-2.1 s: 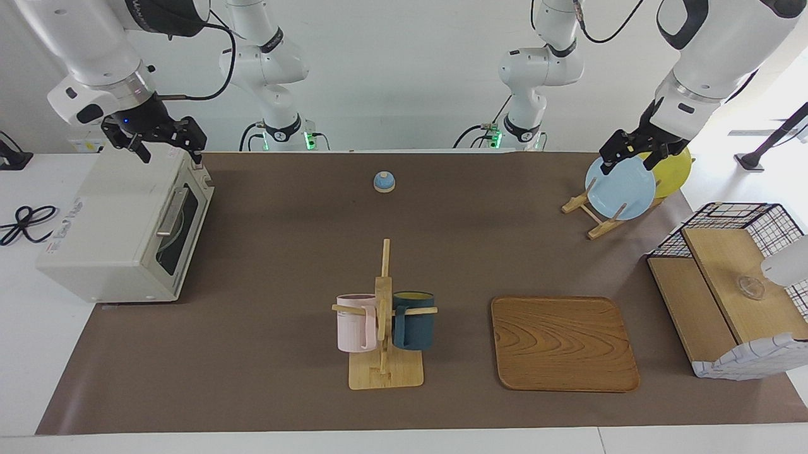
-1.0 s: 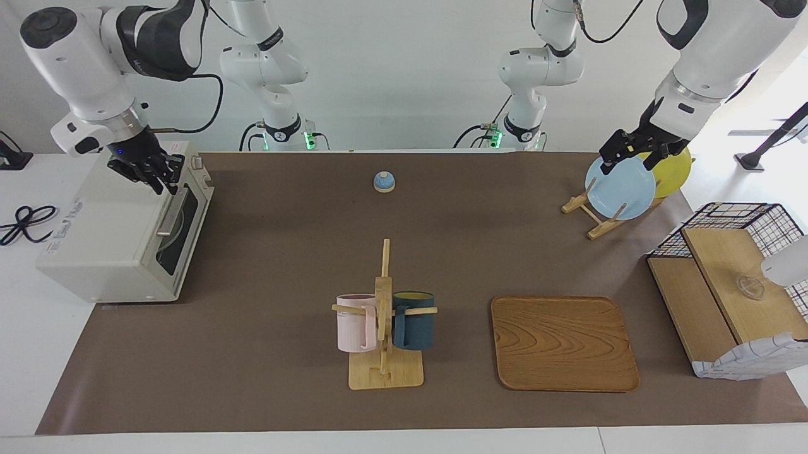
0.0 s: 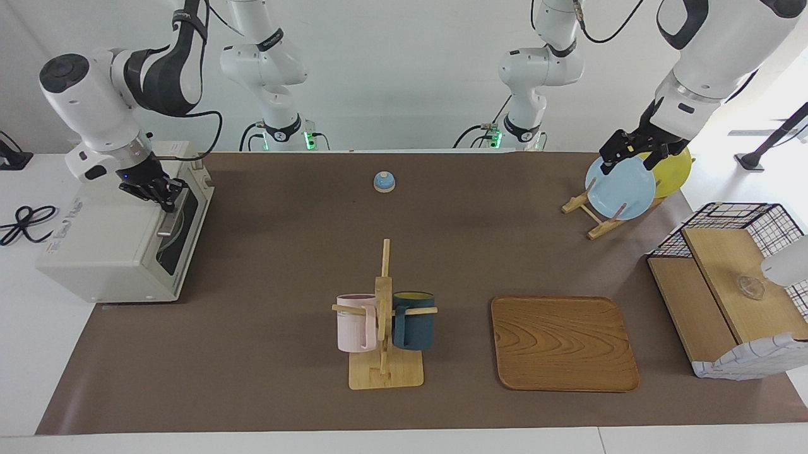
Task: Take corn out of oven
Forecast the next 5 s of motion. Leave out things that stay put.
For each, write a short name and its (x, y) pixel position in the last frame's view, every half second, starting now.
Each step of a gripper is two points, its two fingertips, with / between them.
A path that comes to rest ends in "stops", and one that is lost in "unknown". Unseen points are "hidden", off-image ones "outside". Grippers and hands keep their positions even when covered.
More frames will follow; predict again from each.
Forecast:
oven door with glass window: (178, 231) (189, 231) (204, 235) (216, 242) (222, 248) stops
light green plate: hidden (174, 232) (174, 232) (174, 232) (177, 233) (179, 233) (181, 233) (181, 233) (182, 233) (196, 235) (316, 225)
yellow corn cob: hidden (165, 227) (165, 227) (168, 227) (176, 228) (179, 230) (181, 231) (181, 231) (178, 231) (192, 234) (311, 221)
robot's right gripper: (169, 209)/(170, 209) (193, 218)/(194, 218) (225, 231)/(225, 231) (248, 248)/(249, 248) (254, 257)/(254, 257) (250, 253)/(252, 253) (213, 234)/(226, 235) (213, 232)/(225, 233) (217, 231)/(218, 231) (253, 226)/(254, 226) (360, 217)/(361, 217)

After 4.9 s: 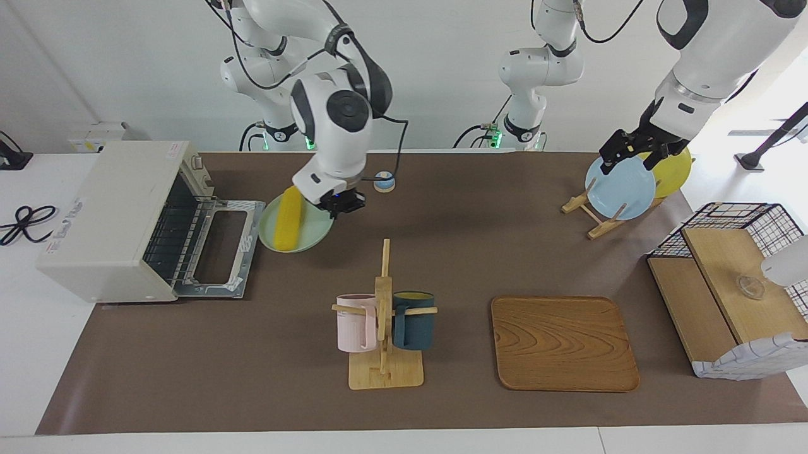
oven door with glass window: (222, 248) (222, 248) (222, 248) (222, 248) (222, 248) (222, 248) (222, 248) (221, 247) (208, 241) (178, 231) (178, 231)
light green plate: (295, 223) (373, 230) (387, 233) (396, 235) stops
yellow corn cob: (289, 218) (370, 229) (382, 232) (398, 232) (398, 232) (398, 232) (398, 232) (399, 232) (403, 234) (407, 237) (451, 251)
robot's left gripper: (608, 171)/(647, 166) (610, 171)/(649, 166) (610, 171)/(649, 166) (610, 171)/(649, 166) (589, 184)/(629, 181) (514, 210)/(552, 211) (437, 240)/(472, 246) (395, 237)/(427, 246) (387, 239)/(418, 249) (392, 243)/(410, 248) (440, 257)/(462, 259)
robot's right gripper: (333, 216)/(334, 217) (410, 232)/(411, 232) (427, 233)/(431, 233) (408, 227)/(421, 230) (308, 239)/(320, 241) (264, 249)/(271, 250) (256, 252)/(262, 253) (257, 251)/(257, 252) (215, 220)/(216, 220) (163, 179)/(163, 179) (189, 160)/(189, 160)

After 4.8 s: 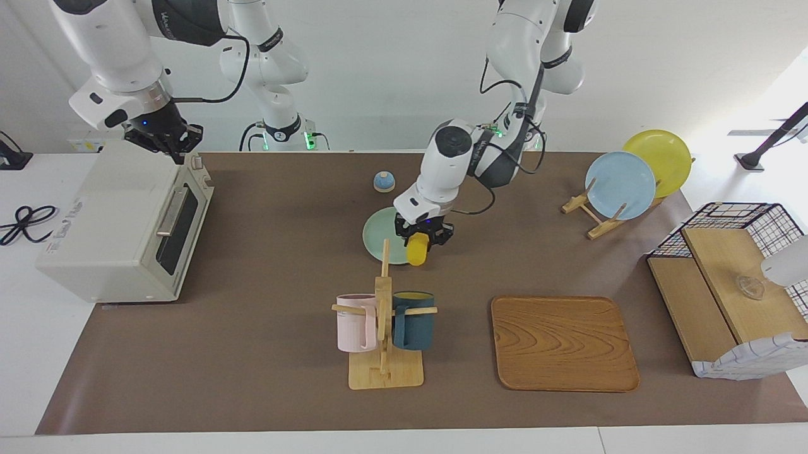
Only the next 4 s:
yellow corn cob: (417, 242) (511, 268) (563, 317) (571, 336) stops
robot's left gripper: (408, 247)/(428, 251) (507, 285)/(529, 283) (557, 335)/(579, 334) (565, 355)/(586, 355) (567, 347)/(604, 348) (635, 280)/(676, 278) (648, 201)/(692, 199) (622, 156)/(662, 155) (616, 178)/(655, 177)
robot's right gripper: (180, 160)/(180, 160) (184, 159)/(198, 159) (166, 154)/(213, 151) (165, 153)/(212, 150) (175, 153)/(223, 149) (175, 157)/(223, 153) stops

